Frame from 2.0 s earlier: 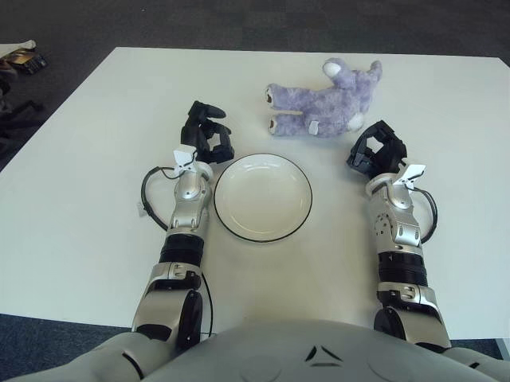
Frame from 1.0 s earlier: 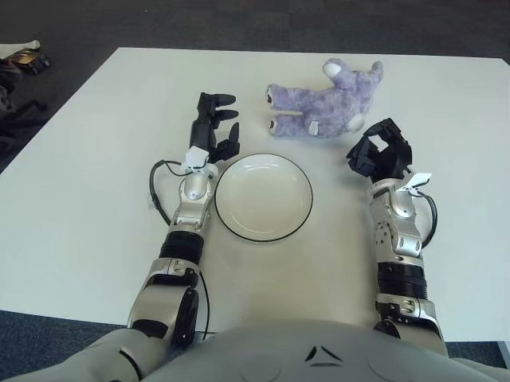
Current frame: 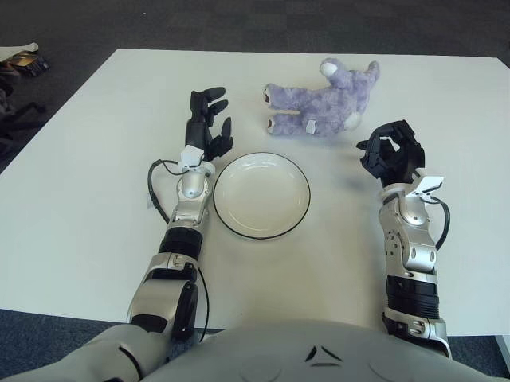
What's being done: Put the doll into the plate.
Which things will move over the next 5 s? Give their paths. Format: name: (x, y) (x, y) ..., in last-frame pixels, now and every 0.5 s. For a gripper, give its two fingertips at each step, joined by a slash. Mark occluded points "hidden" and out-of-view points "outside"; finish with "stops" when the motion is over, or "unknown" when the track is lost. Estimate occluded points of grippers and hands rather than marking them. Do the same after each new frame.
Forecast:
left gripper: (229, 117)/(226, 90) (229, 117)/(224, 91) (229, 116)/(224, 92) (230, 117)/(225, 92) (231, 117)/(225, 92) (232, 117)/(225, 92) (232, 117)/(225, 92) (231, 118)/(225, 92) (232, 119)/(226, 93) (236, 121)/(228, 93) (244, 127)/(233, 91)
right gripper: (356, 146)/(369, 146) (358, 148)/(369, 148) (358, 146)/(370, 141) (352, 148)/(368, 126) (347, 150)/(365, 111) (341, 154)/(366, 102) (336, 153)/(363, 95) (336, 149)/(359, 88) (338, 148)/(355, 83) (339, 145)/(352, 80) (338, 144)/(350, 78)

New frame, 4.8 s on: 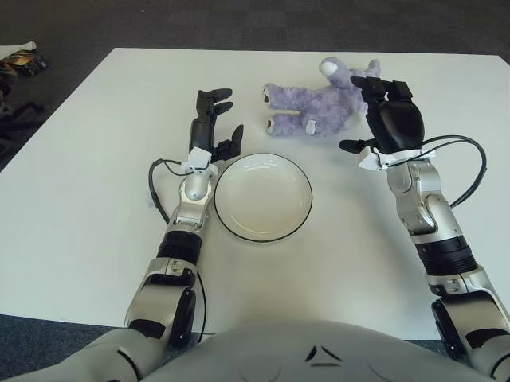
left gripper: (242, 125)/(232, 92) (247, 131)/(235, 91) (249, 141)/(235, 91) (260, 133)/(251, 72) (271, 126)/(268, 56) (280, 120)/(287, 51) (280, 121)/(289, 58) (296, 116)/(305, 54) (302, 117)/(309, 59) (300, 117)/(305, 64) (294, 121)/(304, 72)
right gripper: (339, 144)/(351, 79) (337, 143)/(349, 78) (337, 148)/(348, 84) (338, 148)/(351, 84) (339, 148)/(354, 84) (339, 150)/(355, 86) (339, 153)/(356, 91) (339, 152)/(359, 91) (342, 151)/(360, 90) (343, 152)/(362, 91) (345, 151)/(365, 89)

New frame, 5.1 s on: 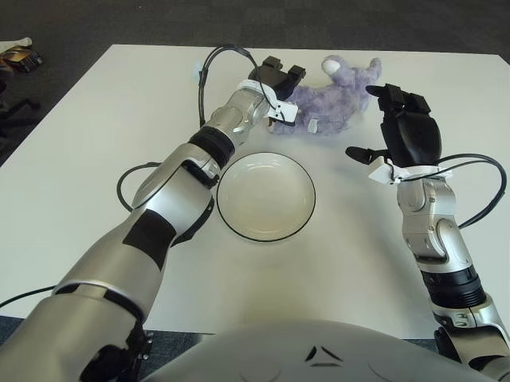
purple plush doll: (328, 100) (327, 101) (327, 102) (326, 103) (325, 104) (324, 105) (324, 106) (324, 106) (324, 107) (323, 109) (322, 111)
left gripper: (293, 123)/(304, 74) (290, 127)/(305, 79) (288, 131)/(305, 84) (286, 134)/(305, 89) (290, 129)/(304, 92) (293, 127)/(304, 93) (293, 126)/(304, 94) (293, 126)/(303, 93) (293, 126)/(303, 92) (294, 124)/(304, 90) (294, 122)/(305, 87)
right gripper: (346, 150)/(366, 88) (347, 150)/(367, 88) (348, 150)/(369, 88) (348, 149)/(370, 87) (348, 148)/(369, 84) (349, 148)/(370, 84) (351, 147)/(371, 83) (355, 142)/(371, 80) (359, 138)/(371, 77) (365, 138)/(368, 80) (367, 141)/(363, 84)

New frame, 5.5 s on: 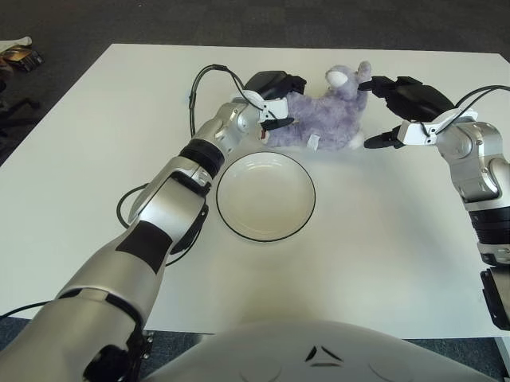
left gripper: (294, 120)/(305, 85) (296, 120)/(308, 85) (295, 121)/(308, 88) (294, 122)/(308, 90) (294, 125)/(308, 94) (293, 127)/(308, 97) stops
right gripper: (364, 144)/(358, 87) (357, 148)/(359, 88) (357, 145)/(356, 82) (359, 138)/(354, 76) (360, 137)/(353, 75) (360, 136)/(352, 75) (359, 134)/(347, 72) (359, 133)/(342, 75) (358, 131)/(339, 76) stops

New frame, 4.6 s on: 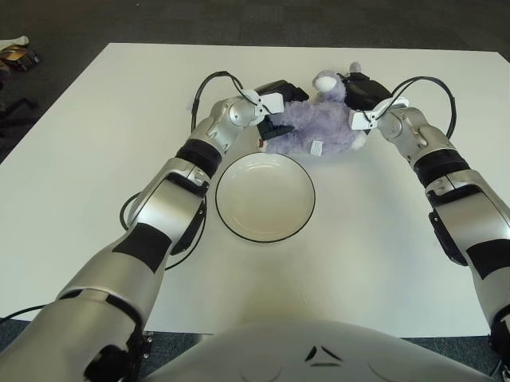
purple plush doll: (320, 119) (320, 118) (320, 119) (320, 117) (318, 113) (315, 107) (314, 98) (312, 90) (308, 86) (301, 86) (290, 95)
left gripper: (294, 128)/(308, 99) (292, 130)/(308, 99) (290, 131)/(304, 102) (288, 128)/(302, 98) (284, 124)/(297, 93) (278, 114)/(288, 83) (275, 105)/(285, 72) (273, 96)/(284, 60) (270, 92)/(284, 52) (264, 90)/(280, 47) (253, 96)/(271, 54)
right gripper: (356, 128)/(338, 76) (356, 127)/(339, 73) (356, 127)/(342, 76) (356, 126)/(342, 73) (353, 123)/(342, 70) (349, 120)/(341, 63) (347, 112)/(343, 51) (346, 106)/(343, 39) (345, 102)/(342, 33) (343, 103)/(339, 31) (335, 112)/(330, 44)

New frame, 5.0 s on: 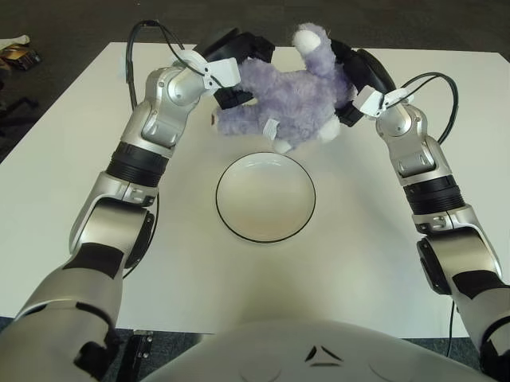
purple plush doll: (290, 95) (280, 108) (272, 122) (268, 135) (264, 149) (265, 155) (267, 161) (268, 161) (270, 159) (272, 158) (273, 155)
left gripper: (253, 96)/(271, 54) (242, 110)/(262, 68) (235, 124)/(254, 84) (232, 137)/(253, 96) (230, 148)/(254, 107) (229, 155)/(255, 114) (229, 160)/(255, 120) (230, 160)/(254, 121) (233, 159)/(252, 120) (235, 158)/(250, 119) (237, 157)/(249, 116)
right gripper: (335, 112)/(330, 44) (328, 124)/(319, 54) (320, 135)/(307, 65) (318, 146)/(303, 76) (318, 156)/(301, 88) (319, 162)/(300, 95) (320, 168)/(300, 101) (321, 169)/(303, 101) (321, 169)/(306, 99) (322, 169)/(310, 97) (323, 168)/(312, 95)

